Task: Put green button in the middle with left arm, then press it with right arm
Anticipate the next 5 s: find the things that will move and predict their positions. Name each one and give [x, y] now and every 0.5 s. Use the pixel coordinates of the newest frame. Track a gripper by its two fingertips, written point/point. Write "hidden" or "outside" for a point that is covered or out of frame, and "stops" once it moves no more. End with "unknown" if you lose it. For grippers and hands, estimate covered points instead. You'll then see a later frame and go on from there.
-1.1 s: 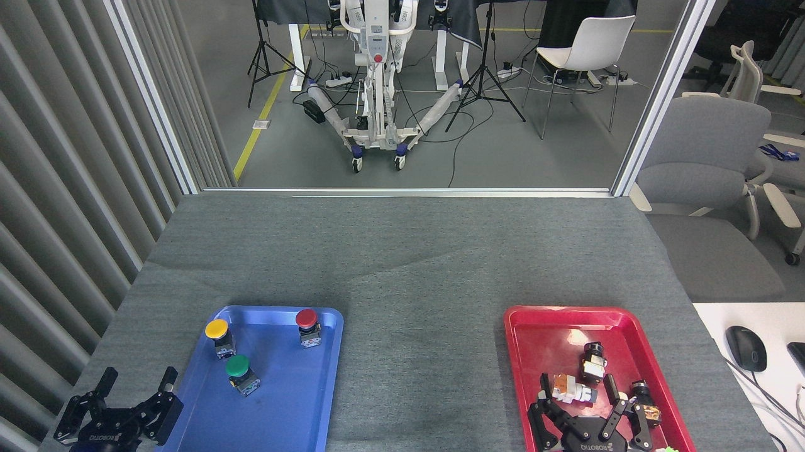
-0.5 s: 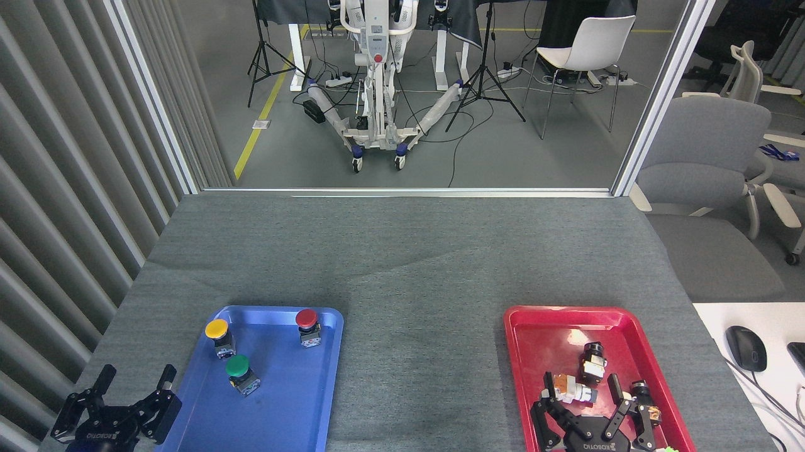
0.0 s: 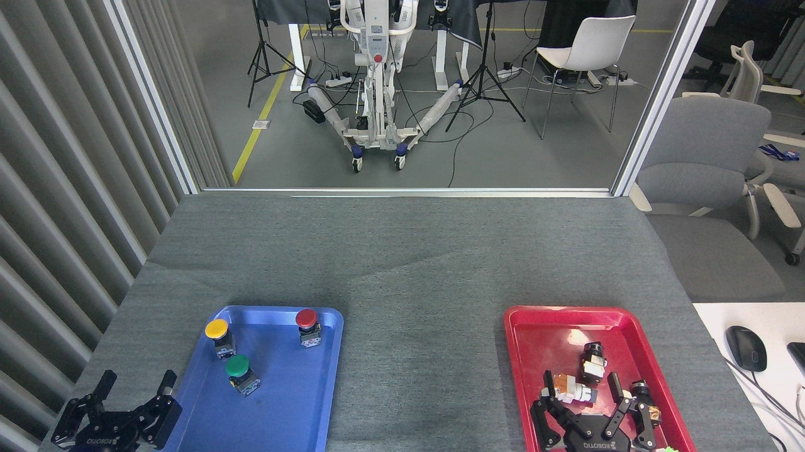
green push button: [243, 374] [243, 374] [243, 374] [243, 374] [243, 374] [243, 374] [243, 374] [243, 374] [243, 374] [232, 374] [283, 353]
robot's left gripper: [112, 368]/[167, 367] [116, 372]/[171, 371] [126, 374]/[180, 372] [119, 378]/[173, 376] [118, 373]/[173, 371] [121, 372]/[175, 370] [206, 380]/[257, 387] [220, 375]/[269, 381] [212, 371]/[259, 369] [235, 363]/[235, 363] [277, 342]/[277, 342]
robot's right gripper: [609, 374]/[550, 373] [610, 374]/[551, 373] [609, 374]/[550, 374] [609, 377]/[549, 377] [609, 377]/[549, 377] [608, 377]/[549, 377] [608, 377]/[549, 377] [608, 377]/[549, 377] [609, 377]/[550, 377] [620, 373]/[560, 372] [631, 372]/[570, 370]

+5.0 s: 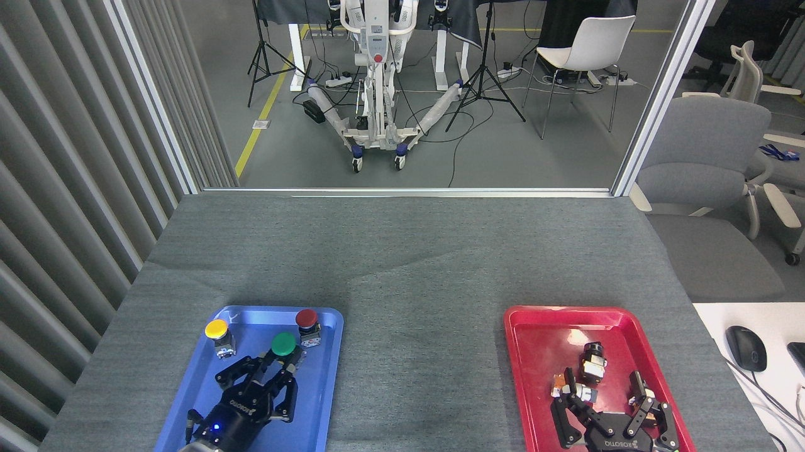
green push button: [287, 352] [414, 361] [454, 374] [450, 389] stops
robot's left gripper: [290, 341]/[290, 341] [430, 352]/[430, 352] [457, 371]/[457, 371] [436, 365]/[468, 399] [405, 359]/[441, 392] [190, 364]/[246, 365] [132, 343]/[192, 343] [153, 323]/[208, 327] [166, 323]/[219, 331] [169, 335]/[220, 342] [170, 323]/[222, 331]
robot's right gripper: [632, 372]/[571, 370] [636, 374]/[575, 372] [629, 375]/[569, 373] [616, 369]/[577, 367] [580, 365]/[580, 365] [491, 345]/[491, 345] [457, 374]/[457, 374] [480, 364]/[433, 382] [523, 334]/[472, 342] [598, 360]/[543, 362] [619, 373]/[562, 372]

